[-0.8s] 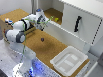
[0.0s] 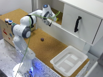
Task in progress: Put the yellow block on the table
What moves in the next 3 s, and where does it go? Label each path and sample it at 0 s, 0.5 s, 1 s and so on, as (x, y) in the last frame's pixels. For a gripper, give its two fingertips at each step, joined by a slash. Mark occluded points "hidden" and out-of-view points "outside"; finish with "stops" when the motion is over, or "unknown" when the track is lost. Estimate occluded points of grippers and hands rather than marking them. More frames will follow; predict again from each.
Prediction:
yellow block: (57, 20) (57, 20) (57, 20) (57, 19) (56, 19) (54, 21) (50, 27)
gripper: (54, 21)/(50, 18) (58, 20)/(54, 17) (59, 19)/(55, 18) (59, 19)/(55, 18) (58, 18)/(56, 17) (55, 19)/(54, 19) (52, 26)/(50, 25)

